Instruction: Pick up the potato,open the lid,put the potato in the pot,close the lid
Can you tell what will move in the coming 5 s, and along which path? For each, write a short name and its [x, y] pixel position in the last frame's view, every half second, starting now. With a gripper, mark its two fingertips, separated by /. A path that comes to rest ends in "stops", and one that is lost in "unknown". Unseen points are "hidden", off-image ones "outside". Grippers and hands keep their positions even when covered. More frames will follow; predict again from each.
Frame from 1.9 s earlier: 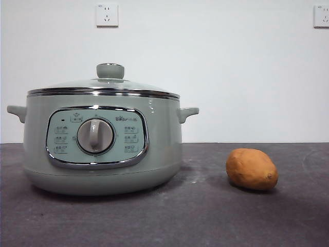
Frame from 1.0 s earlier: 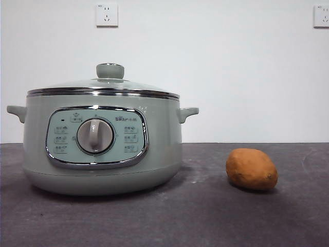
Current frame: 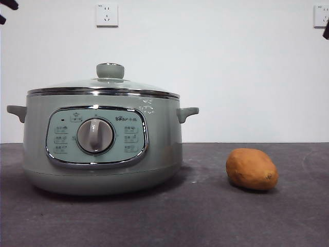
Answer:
orange-brown potato: [252, 169] [252, 169] [252, 169] [253, 169] [262, 119] [271, 106] [271, 105] [238, 79] [163, 56] [113, 104] hidden
glass pot lid with knob: [104, 83] [104, 83] [104, 83] [104, 83] [104, 83] [104, 83] [103, 83] [74, 37] hidden hidden hidden
left gripper: [5, 22]/[17, 8] [1, 34]/[6, 19] [0, 38]/[1, 24] [22, 2]/[43, 1] [37, 38]/[62, 16] [96, 58]/[122, 46] [97, 70]/[125, 64] outside outside outside outside
right gripper: [325, 38]/[328, 51] [261, 65]/[296, 77] [221, 133]/[268, 139] [228, 167]/[266, 165] [236, 116]/[278, 114] [245, 104]/[287, 101] [245, 103]/[287, 101] [217, 74]/[255, 74] [145, 49]/[179, 55] [98, 100]/[128, 105] [99, 125]/[129, 129]

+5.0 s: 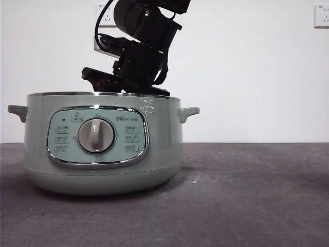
glass pot lid with knob: hidden hidden [50, 19] [94, 65] [100, 77] [102, 81] stops
left gripper: outside outside outside [90, 51]/[120, 49] [95, 68]/[125, 66] [98, 76]/[127, 73] [98, 76]/[128, 74] [93, 76]/[129, 78] outside outside [18, 9]/[42, 2]
right gripper: [99, 126]/[130, 130] [93, 117]/[139, 127] outside outside outside outside outside outside outside outside [262, 0]/[285, 1]

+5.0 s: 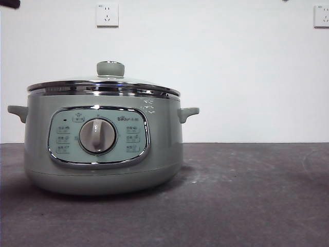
left gripper: [19, 7]/[44, 0] [0, 62]/[4, 43] outside outside outside outside outside outside outside outside outside
right gripper: [262, 0]/[285, 1] [261, 0]/[284, 16] [261, 0]/[284, 16] [261, 0]/[284, 16] [264, 0]/[287, 16] [278, 0]/[301, 12] outside outside outside outside outside

